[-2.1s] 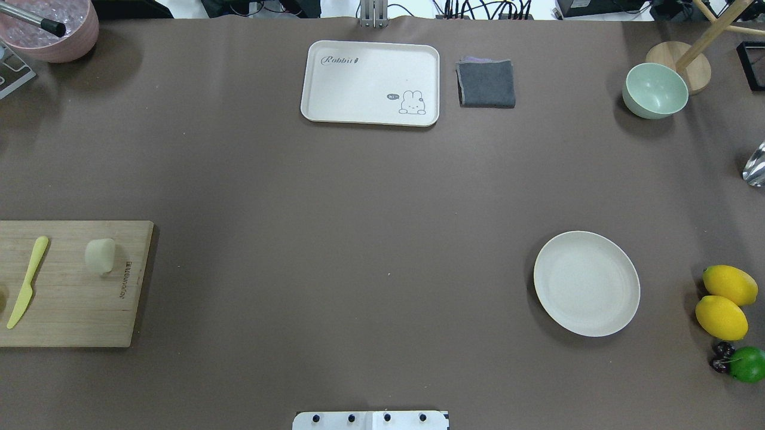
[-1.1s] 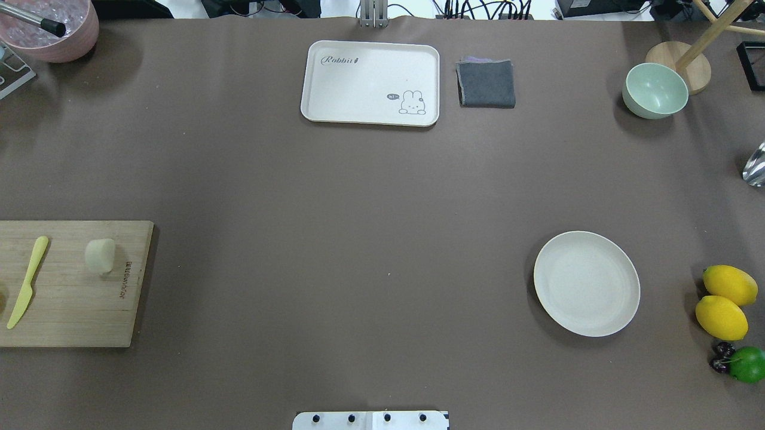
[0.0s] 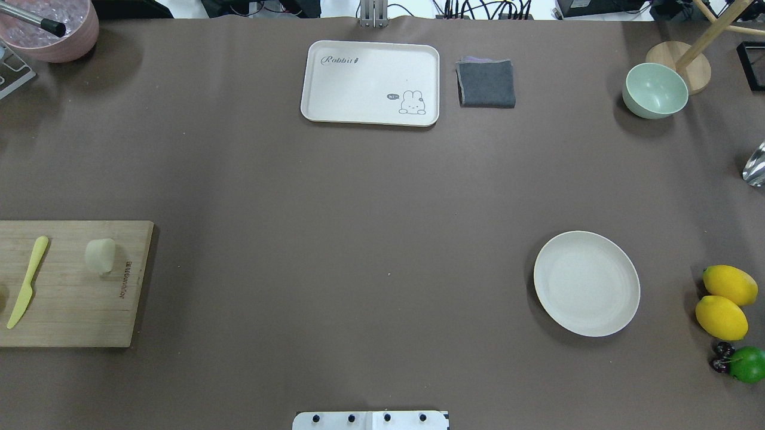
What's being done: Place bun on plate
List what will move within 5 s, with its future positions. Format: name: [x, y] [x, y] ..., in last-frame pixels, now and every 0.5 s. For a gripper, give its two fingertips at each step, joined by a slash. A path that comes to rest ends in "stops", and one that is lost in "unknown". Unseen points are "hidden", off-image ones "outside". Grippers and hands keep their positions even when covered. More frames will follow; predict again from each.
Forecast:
round white plate: [587, 283] [587, 283] [587, 283] [587, 283] [587, 283] [587, 283] [587, 283] [587, 284] [566, 282] [450, 273] [414, 274]
robot's left gripper: outside outside outside outside outside outside outside outside outside outside [7, 229]/[50, 221]
robot's right gripper: outside outside outside [735, 210]/outside [659, 240]/[687, 237] [629, 265]/[656, 259] [623, 272]/[643, 267] [627, 273]/[631, 272] [609, 267]/[610, 267] [502, 265]/[504, 265] [435, 277]/[437, 277]

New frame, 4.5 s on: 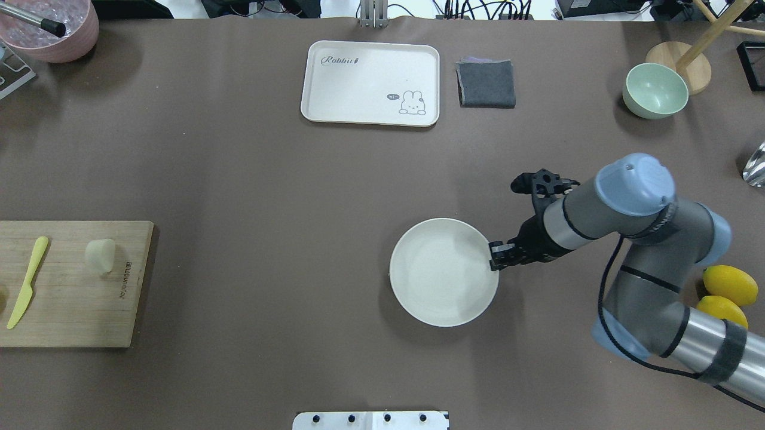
round white plate: [443, 272] [412, 274] [381, 276] stops
pale steamed bun: [100, 254] [100, 254] [100, 254] [107, 255] [148, 248] [204, 238] [270, 237] [368, 264] [384, 272] [382, 274] [377, 274]
robot's left gripper: outside [12, 231]/[54, 224] [69, 251]/[109, 244] [94, 260]/[130, 255] [116, 258]/[125, 257] [169, 241]/[172, 241] [272, 239]/[278, 238] [360, 270]/[366, 269] [375, 280]/[390, 278] [365, 275]/[395, 272] [339, 251]/[387, 246]
robot's right gripper: [496, 266]/[498, 265] [434, 277]/[435, 277] [426, 276]/[427, 276] [423, 275]/[429, 276] [402, 271]/[442, 276] [398, 271]/[441, 276] [423, 233]/[465, 241] [510, 193]/[550, 199] [554, 179]/[593, 184] [574, 170]/[613, 176] [584, 160]/[624, 167]

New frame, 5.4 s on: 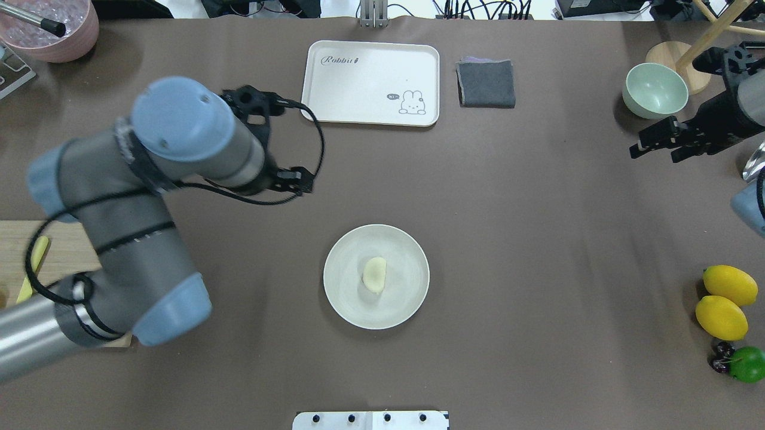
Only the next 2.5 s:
robot's left gripper: [254, 190]/[304, 193] [27, 114]/[73, 131] outside outside stops
robot's right gripper: [630, 154]/[669, 158] [721, 145]/[763, 140] [757, 141]/outside [760, 145]/outside outside outside

